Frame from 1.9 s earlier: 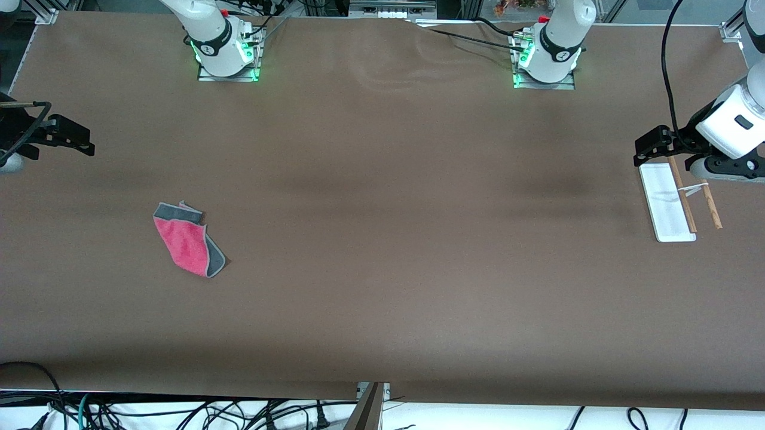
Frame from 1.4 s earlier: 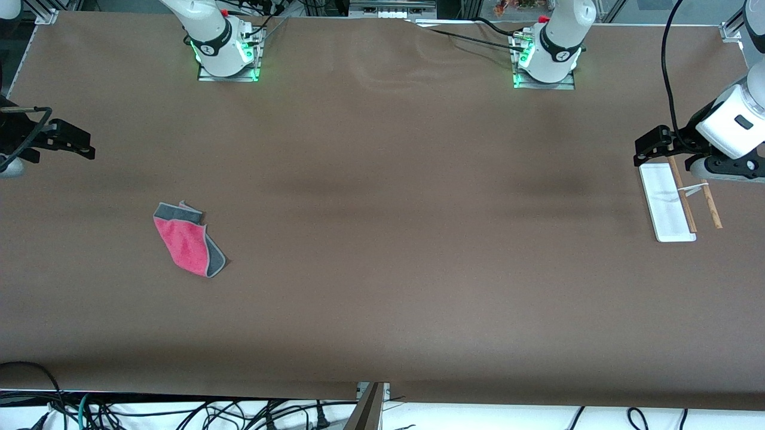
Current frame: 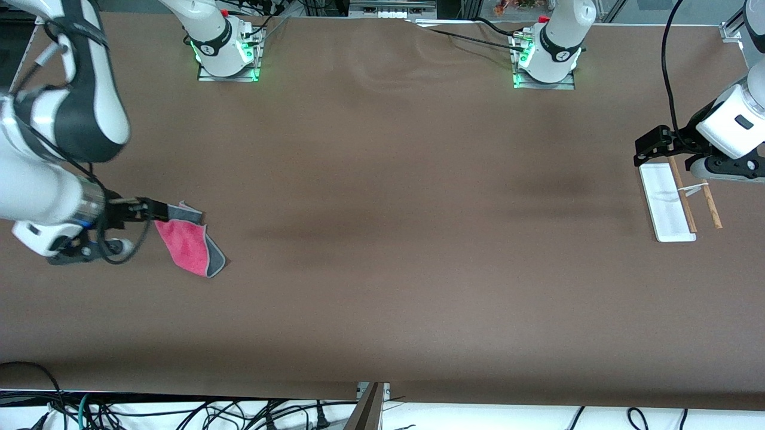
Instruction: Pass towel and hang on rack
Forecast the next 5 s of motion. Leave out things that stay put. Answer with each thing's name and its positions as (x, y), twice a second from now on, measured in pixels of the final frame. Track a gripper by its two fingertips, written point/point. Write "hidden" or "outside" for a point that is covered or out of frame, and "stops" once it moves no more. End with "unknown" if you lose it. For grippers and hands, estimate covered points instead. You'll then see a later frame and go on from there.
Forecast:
robot's left gripper: (637, 161)/(684, 165) (637, 161)/(684, 165) (637, 161)/(684, 165) (637, 161)/(684, 165) (637, 161)/(684, 165) (637, 161)/(684, 165) (637, 161)/(684, 165) (637, 161)/(684, 165) (637, 161)/(684, 165) (633, 162)/(680, 166) (622, 164)/(667, 172)
robot's right gripper: (122, 223)/(163, 217) (170, 252)/(205, 245) (188, 269)/(221, 262) (197, 273)/(229, 266) (204, 270)/(236, 265) (209, 265)/(240, 261) (214, 262)/(234, 260) (221, 262)/(222, 262) (213, 264)/(214, 264) (159, 251)/(160, 251) (153, 243)/(154, 243)

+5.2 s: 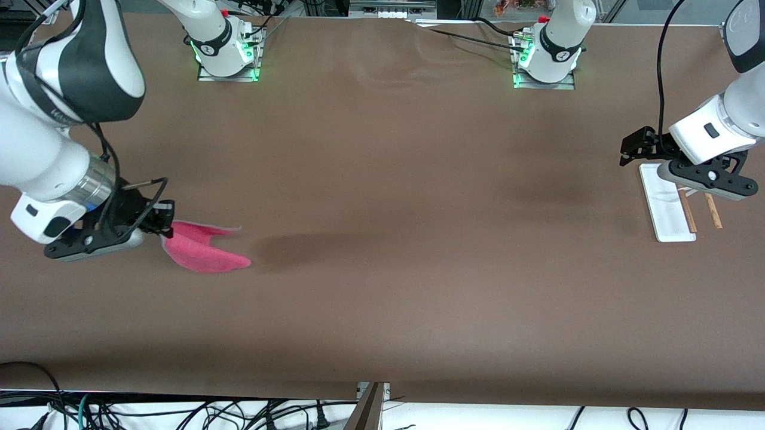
pink and grey towel: (203, 247) (289, 233) (363, 211) (393, 200) (411, 190) (425, 182) (413, 183) (415, 183) (418, 183) (421, 188) (425, 196)
robot's left gripper: (623, 161)/(668, 175) (591, 152)/(620, 181) (562, 158)/(577, 195) (516, 176)/(527, 214) (467, 160)/(480, 195) (434, 147)/(449, 182) (421, 154)/(432, 175) (428, 167)/(428, 168) stops
robot's right gripper: (169, 234)/(169, 234) (272, 208)/(273, 207) (364, 187)/(365, 187) (415, 161)/(416, 161) (428, 149)/(429, 148) (427, 149)/(428, 149) (427, 150)/(428, 150) (427, 150)/(428, 150) (427, 150)/(428, 150) (421, 153)/(430, 151) (401, 156)/(443, 145)

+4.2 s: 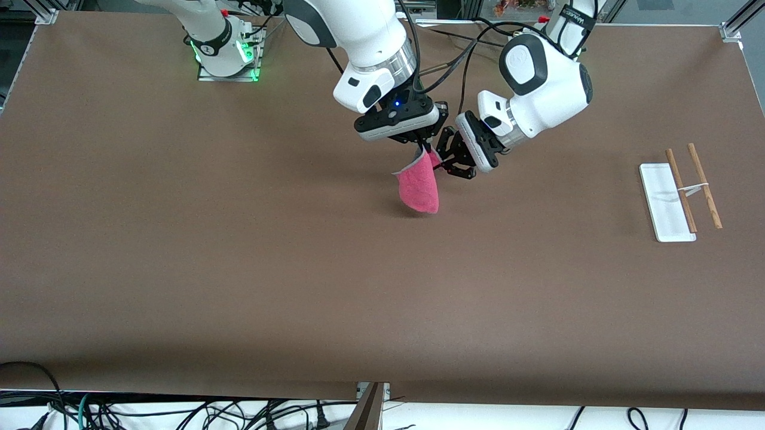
pink and grey towel: (418, 183) (423, 190) (427, 198) (491, 197) (556, 196) (608, 194) (642, 191) (675, 188) (688, 187) (680, 187) (678, 188)
robot's left gripper: (429, 169)/(429, 169) (430, 170)/(430, 170) (436, 174)/(436, 175) (482, 184)/(482, 185) (566, 176)/(566, 176) (667, 170)/(667, 170) (731, 157)/(732, 158) (759, 169)/(759, 169) (747, 182)/(747, 182) (748, 178)/(763, 192) (762, 174)/outside
robot's right gripper: (427, 150)/(428, 150) (414, 156)/(434, 151) (393, 159)/(438, 148) (319, 183)/(365, 172) (218, 224)/(270, 216) (94, 225)/(150, 223) (67, 184)/(120, 185) (32, 145)/(85, 148) (54, 121)/(103, 122) (58, 129)/(109, 129) (57, 134)/(107, 135)

